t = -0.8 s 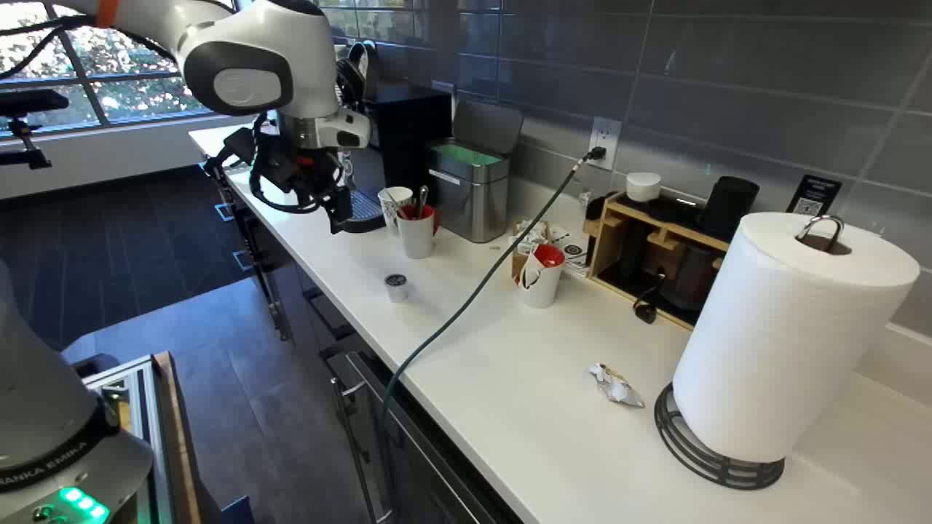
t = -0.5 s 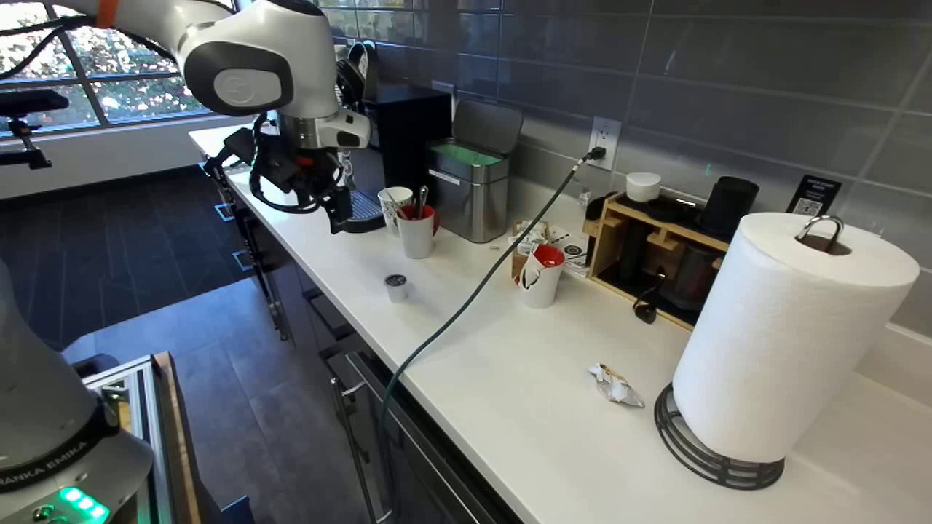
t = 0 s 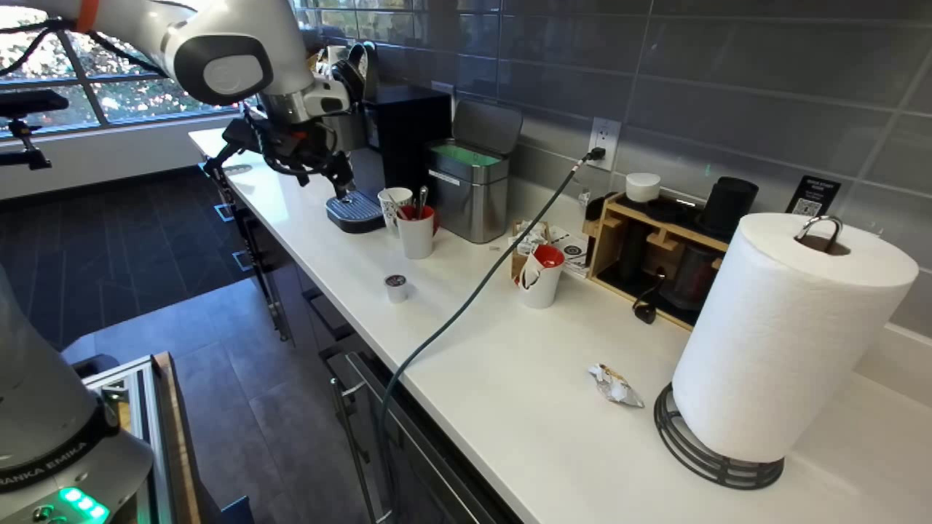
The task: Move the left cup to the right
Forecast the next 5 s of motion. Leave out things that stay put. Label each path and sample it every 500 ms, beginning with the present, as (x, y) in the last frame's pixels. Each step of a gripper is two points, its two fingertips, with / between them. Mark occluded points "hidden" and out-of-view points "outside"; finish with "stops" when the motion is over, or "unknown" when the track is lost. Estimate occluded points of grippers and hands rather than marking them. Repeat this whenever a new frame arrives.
gripper: (342, 197)/(307, 186) (335, 154)/(298, 162) (374, 150)/(346, 171) (397, 175)/(373, 196) (395, 192)/(376, 208) (383, 197)/(379, 200) (372, 201)/(372, 201) (362, 192)/(350, 201) (359, 171)/(333, 193) (382, 171)/(357, 193) (391, 198)/(375, 210)

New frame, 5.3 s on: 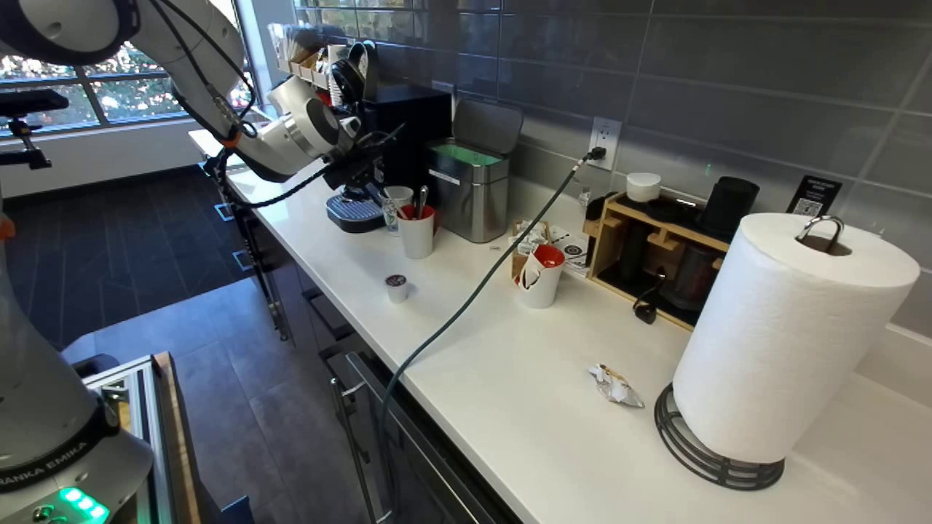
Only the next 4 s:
patterned paper cup: (398, 208) (404, 193) (429, 160) (455, 125) (462, 143) (452, 206) (450, 247) (460, 254) (466, 258)
gripper: (388, 199)/(381, 205) (387, 188)/(386, 189) (371, 160)/(369, 160) (406, 90)/(405, 90) (464, 155)/(463, 155) (425, 220)/(424, 220) (443, 230)/(441, 230) (455, 242)/(449, 241) (424, 201)/(401, 197)

